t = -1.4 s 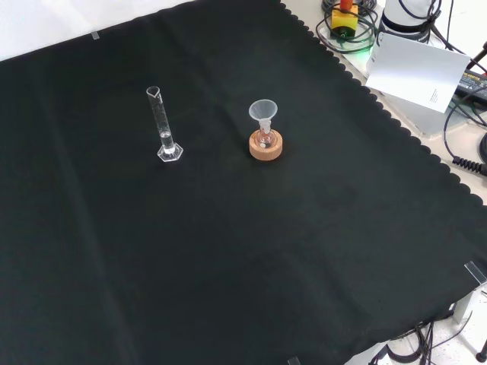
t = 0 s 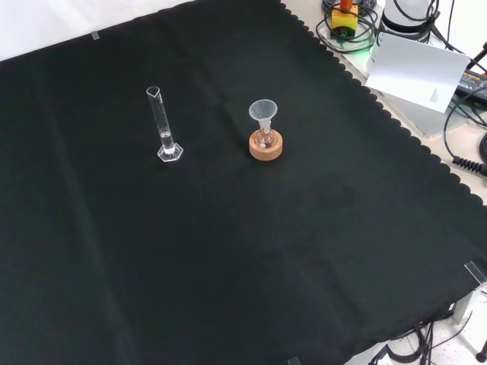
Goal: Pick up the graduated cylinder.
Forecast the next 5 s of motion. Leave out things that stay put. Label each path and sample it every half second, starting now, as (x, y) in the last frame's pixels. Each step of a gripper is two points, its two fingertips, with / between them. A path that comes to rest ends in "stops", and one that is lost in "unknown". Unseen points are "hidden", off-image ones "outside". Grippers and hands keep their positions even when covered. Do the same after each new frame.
white and black robot gripper: outside outside (142, 5)/(191, 18) (129, 14)/(178, 31) (125, 34)/(175, 49) (127, 62)/(176, 72) (130, 83)/(178, 88) (133, 98)/(179, 99) (138, 109)/(179, 107) (140, 117)/(180, 112) (141, 123)/(180, 116)

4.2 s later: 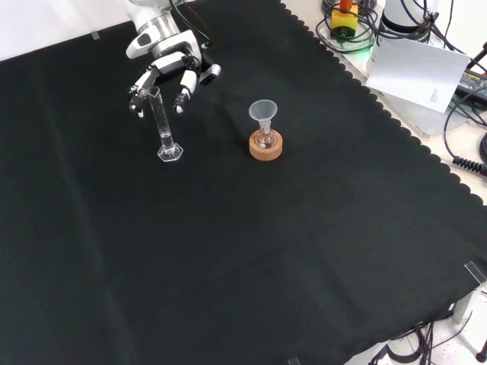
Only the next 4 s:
glass graduated cylinder: (163, 125) (163, 125) (163, 125) (163, 125) (163, 124) (163, 123) (164, 119) (167, 105) (171, 90)
white and black robot gripper: (139, 113)/(180, 109) (141, 119)/(180, 114) (142, 126)/(180, 119) (144, 134)/(179, 125) (147, 134)/(175, 125) (151, 134)/(174, 126) (155, 132)/(174, 123) (160, 117)/(178, 109) (165, 102)/(183, 94)

